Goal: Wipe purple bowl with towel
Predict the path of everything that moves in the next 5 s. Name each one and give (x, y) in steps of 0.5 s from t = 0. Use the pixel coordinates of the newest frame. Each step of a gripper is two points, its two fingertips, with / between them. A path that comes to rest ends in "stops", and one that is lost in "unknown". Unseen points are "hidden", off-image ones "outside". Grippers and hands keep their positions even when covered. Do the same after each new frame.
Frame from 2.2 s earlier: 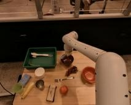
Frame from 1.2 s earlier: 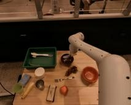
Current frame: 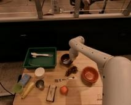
small gray towel: (67, 62) (70, 60) (69, 59) (68, 59) (70, 59) (70, 57) (66, 58) (68, 60) (71, 60) (69, 57) (65, 58)
dark purple bowl: (67, 60) (70, 60) stops
robot's right gripper: (71, 61)/(71, 60) (74, 59)/(74, 58) (70, 57)/(70, 56) (71, 58)/(70, 58) (74, 58)/(73, 57) (75, 55)/(74, 55) (69, 57)/(68, 56) (71, 60)/(71, 60) (76, 58)/(75, 57) (71, 56)/(70, 55) (68, 57)/(68, 57)

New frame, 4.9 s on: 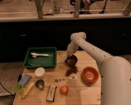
small gray towel: (65, 59) (66, 58) (67, 57) (68, 57) (65, 58) (71, 60) (72, 58) (70, 59) (70, 61) (72, 59) (68, 58)
robot's right gripper: (68, 57)/(68, 56) (73, 60)/(73, 60) (76, 57)/(75, 57) (70, 55)/(70, 54) (68, 57)/(67, 57) (75, 58)/(74, 58) (76, 56)/(75, 56) (69, 57)/(69, 57) (73, 59)/(73, 59) (76, 57)/(75, 57) (71, 56)/(70, 55)

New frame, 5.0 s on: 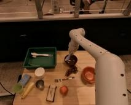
small gray towel: (68, 58) (69, 61) (72, 62) (71, 59) (67, 58) stops
robot's right gripper: (71, 56)/(70, 55) (71, 60)/(70, 59) (76, 60)/(75, 59) (75, 56)/(74, 56) (70, 56)/(69, 55) stops

